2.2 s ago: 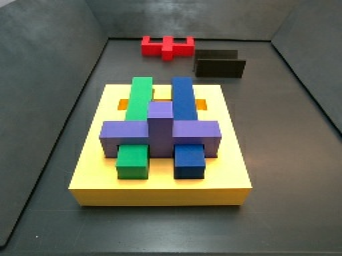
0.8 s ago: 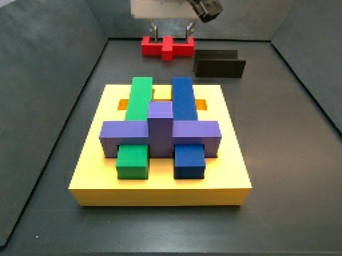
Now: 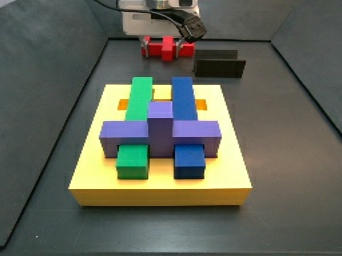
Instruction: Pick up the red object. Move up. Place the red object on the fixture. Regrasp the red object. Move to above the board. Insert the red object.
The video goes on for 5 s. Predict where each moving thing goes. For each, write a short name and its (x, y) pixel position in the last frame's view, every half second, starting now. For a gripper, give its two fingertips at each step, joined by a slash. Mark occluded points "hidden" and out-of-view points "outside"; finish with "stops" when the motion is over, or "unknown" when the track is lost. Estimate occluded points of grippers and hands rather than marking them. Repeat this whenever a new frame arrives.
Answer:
red three-pronged block: (168, 47) (161, 47) (160, 47) (159, 43) (159, 33) (165, 26) (178, 19) (191, 13) (201, 11) (212, 16) (224, 26)
robot gripper: (148, 58)/(177, 59) (154, 58)/(167, 59) (153, 58)/(166, 58) (152, 54)/(165, 55) (151, 45)/(165, 45) (156, 36)/(171, 37) (170, 26)/(186, 28) (182, 16)/(199, 19) (193, 13)/(211, 15) (205, 17)/(223, 18) (217, 27)/(235, 27)

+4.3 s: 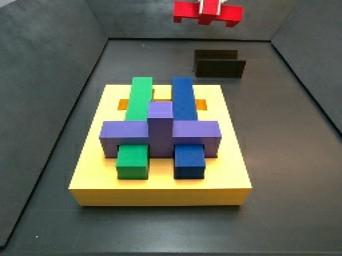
red three-pronged block: (208, 12) (219, 22) (230, 32) (227, 44) (226, 51) (223, 53) stops
robot gripper: (200, 13)/(219, 15) (212, 23)/(230, 24) (224, 33)/(242, 33) (220, 45)/(238, 44) (219, 53)/(236, 52) (215, 55)/(236, 53) (208, 53)/(246, 50) (216, 35)/(256, 35) (223, 33)/(261, 35) (231, 32)/(268, 31) (223, 38)/(260, 38)

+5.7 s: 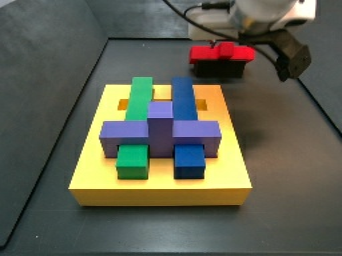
robot gripper: (212, 47)/(250, 48) (210, 51)/(245, 52) (216, 53)/(238, 53) (220, 52)/(235, 52) outside outside outside outside outside outside outside

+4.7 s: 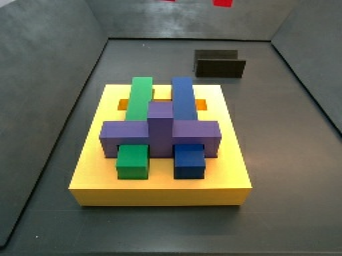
red three-pronged block: hidden (165, 17) (166, 47) (167, 63) (165, 65) (161, 65) (159, 78) (160, 80) (162, 82) (162, 82) (161, 77)
robot gripper: outside outside (152, 38)/(180, 37) (154, 49)/(181, 48) (151, 51)/(178, 50) (147, 51)/(174, 51) (146, 65)/(172, 65) (148, 67)/(173, 66) (149, 69)/(174, 69) (149, 70)/(174, 69) (147, 65)/(173, 64)

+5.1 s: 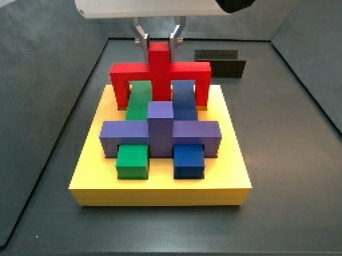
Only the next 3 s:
red three-pronged block: (160, 76) (159, 78) (160, 78) (161, 79) (162, 80) (161, 84) (159, 87)
robot gripper: (147, 64)/(173, 63) (146, 65)/(171, 64) (146, 66)/(171, 65) (147, 67)/(172, 66) (148, 69)/(173, 67) (148, 72)/(173, 71) (146, 75)/(170, 74)

